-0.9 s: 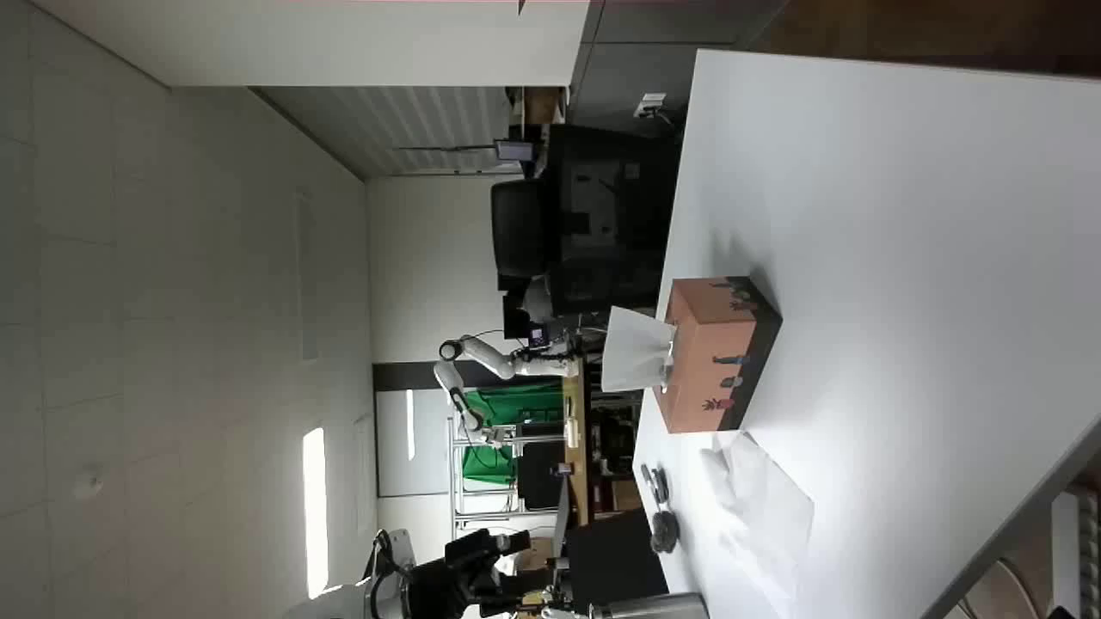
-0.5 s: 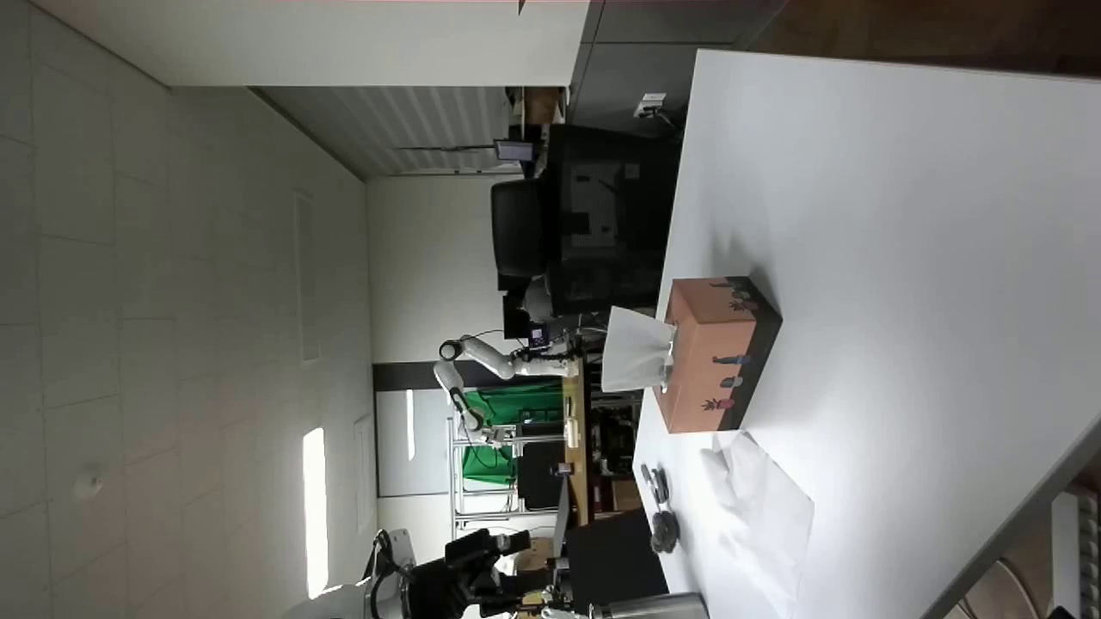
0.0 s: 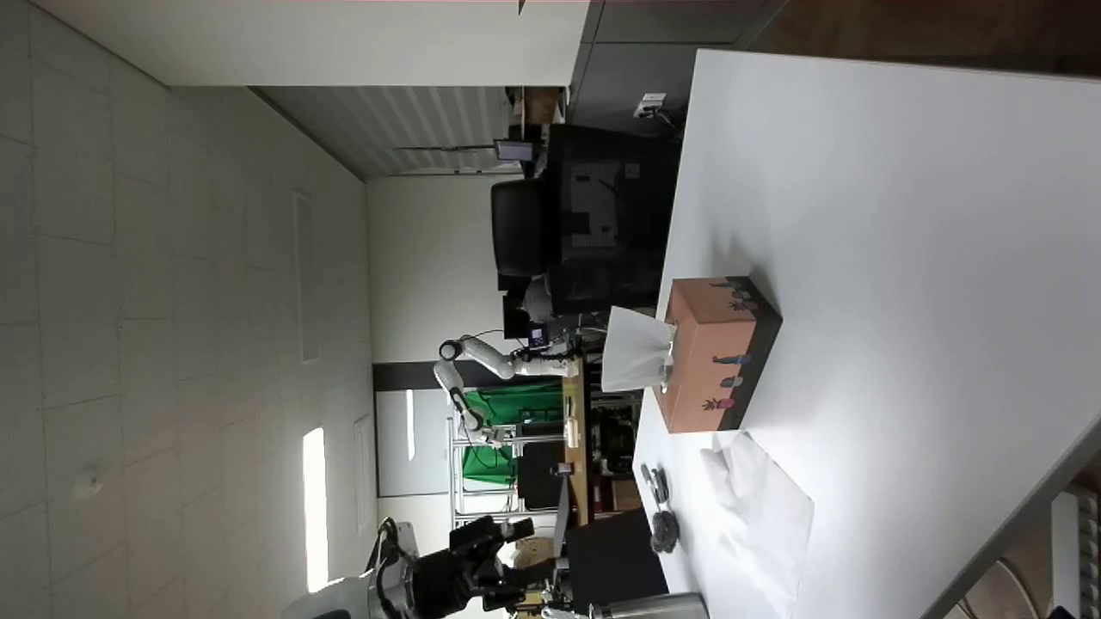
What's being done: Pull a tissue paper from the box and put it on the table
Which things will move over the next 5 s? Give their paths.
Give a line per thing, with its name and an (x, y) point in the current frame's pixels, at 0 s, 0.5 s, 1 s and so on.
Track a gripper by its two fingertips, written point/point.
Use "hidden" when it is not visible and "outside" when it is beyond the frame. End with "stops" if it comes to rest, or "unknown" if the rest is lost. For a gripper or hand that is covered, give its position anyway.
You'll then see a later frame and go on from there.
white tissue paper: (638, 351) (638, 351) (638, 351) (638, 351) (638, 351) (638, 350) (638, 348) (608, 371) (581, 430) (598, 506) (670, 547)
black robot gripper: (556, 566)/(554, 597) (577, 487)/(577, 513) (580, 414)/(578, 460) (589, 364)/(587, 421) (612, 357)/(614, 403) (628, 353)/(633, 386) (622, 365)/(626, 373) (562, 401)/(563, 406) (530, 463)/(530, 469) (564, 534)/(566, 538) (633, 544)/(636, 548)

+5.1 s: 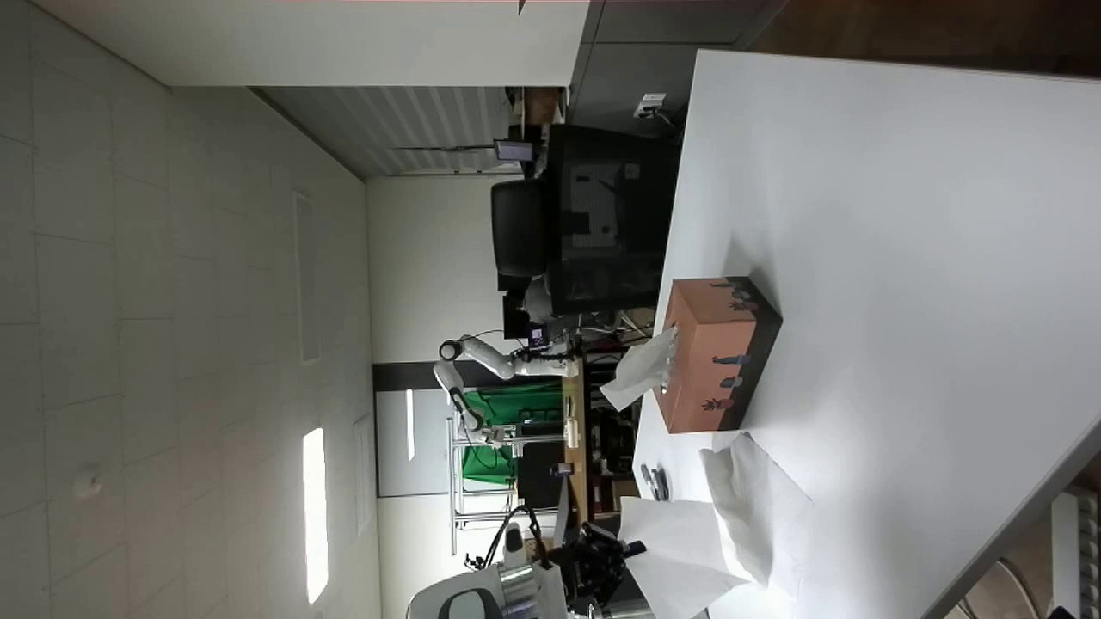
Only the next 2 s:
white tissue paper: (680, 552) (717, 565) (732, 566) (734, 559) (731, 545)
black robot gripper: (642, 543)/(645, 548) (682, 555)/(685, 560) (706, 562)/(708, 567) (701, 555)/(704, 565) (676, 538)/(678, 559)

